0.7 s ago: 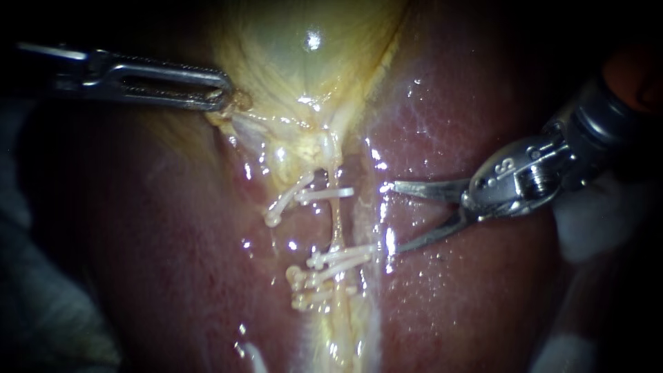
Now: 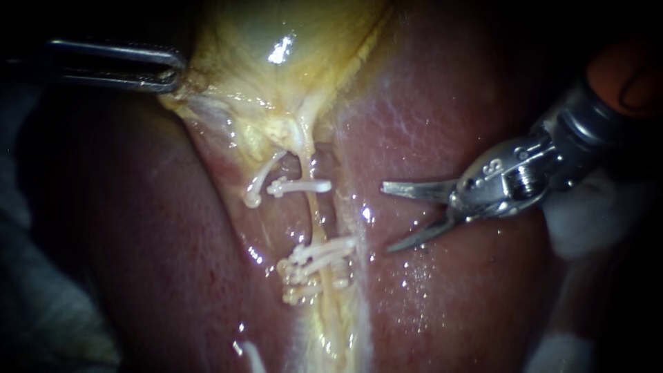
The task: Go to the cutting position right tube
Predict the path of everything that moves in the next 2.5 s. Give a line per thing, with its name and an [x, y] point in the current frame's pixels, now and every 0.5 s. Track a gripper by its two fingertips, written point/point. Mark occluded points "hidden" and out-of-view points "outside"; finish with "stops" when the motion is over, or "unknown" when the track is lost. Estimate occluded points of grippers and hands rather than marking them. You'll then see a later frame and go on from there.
right gripper: [382, 188]/[386, 250] [348, 182]/[351, 236] [316, 197]/[313, 240] [288, 208]/[290, 252] [259, 220]/[267, 264] [242, 227]/[253, 271]

